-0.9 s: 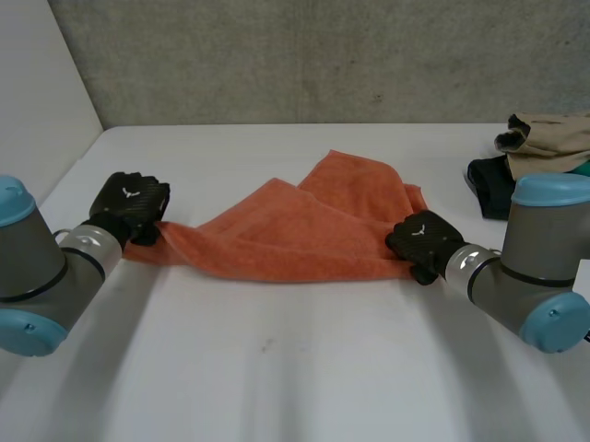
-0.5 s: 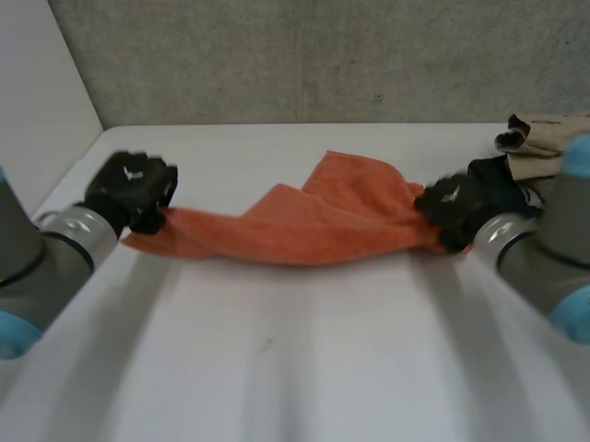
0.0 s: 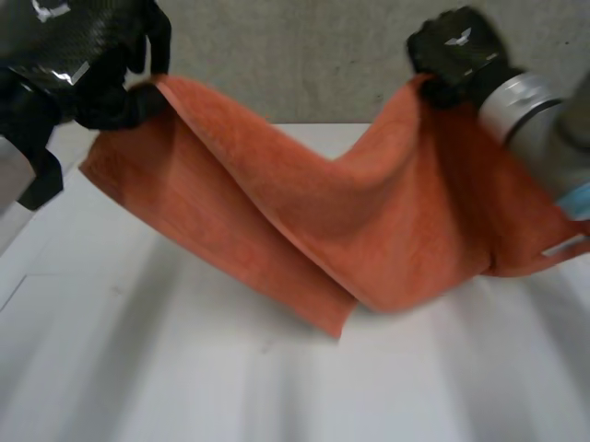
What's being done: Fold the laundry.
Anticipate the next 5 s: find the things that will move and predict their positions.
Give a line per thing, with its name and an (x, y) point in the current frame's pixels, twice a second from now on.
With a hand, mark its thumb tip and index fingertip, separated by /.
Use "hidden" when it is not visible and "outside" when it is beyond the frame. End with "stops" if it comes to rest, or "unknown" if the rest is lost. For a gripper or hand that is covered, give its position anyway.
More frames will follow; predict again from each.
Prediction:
orange towel: (318, 207) (244, 226) (231, 218) (300, 263) (331, 247) (342, 228) (344, 231) (343, 244) (336, 274) (341, 9) (309, 206)
left robot hand: (159, 96)/(160, 74) (155, 90)/(153, 68) (161, 67)/(158, 45) (173, 186)/(177, 169) (168, 195)/(174, 180) (161, 184)/(165, 169) (156, 189)/(160, 174) (145, 216)/(153, 200) (124, 285)/(140, 267) outside (132, 219)/(146, 197)
right robot hand: (424, 92)/(417, 70) (424, 210)/(411, 142) (403, 281)/(402, 248) (462, 252)/(443, 232) (459, 256)/(429, 239) (453, 271)/(425, 228) (466, 291)/(454, 247) (495, 310)/(484, 291) (556, 315)/(524, 299) outside (467, 260)/(451, 239)

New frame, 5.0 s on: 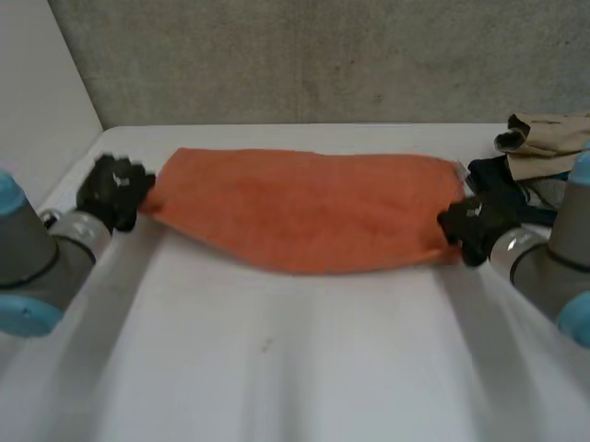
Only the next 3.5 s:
orange towel: (309, 206) (309, 213) (309, 218) (311, 219) (309, 222) (323, 238) (324, 227) (323, 230)
left robot hand: (132, 219)/(146, 197) (125, 245)/(140, 222) (127, 267)/(143, 243) (140, 266)/(154, 241) (124, 281)/(146, 256) (142, 285)/(176, 245) (152, 279)/(180, 243) (155, 261)/(172, 239)
right robot hand: (467, 260)/(451, 239) (484, 269)/(466, 249) (493, 277)/(475, 256) (492, 279)/(474, 260) (500, 287)/(478, 272) (507, 286)/(485, 275) (520, 263)/(508, 250) (509, 268)/(494, 252)

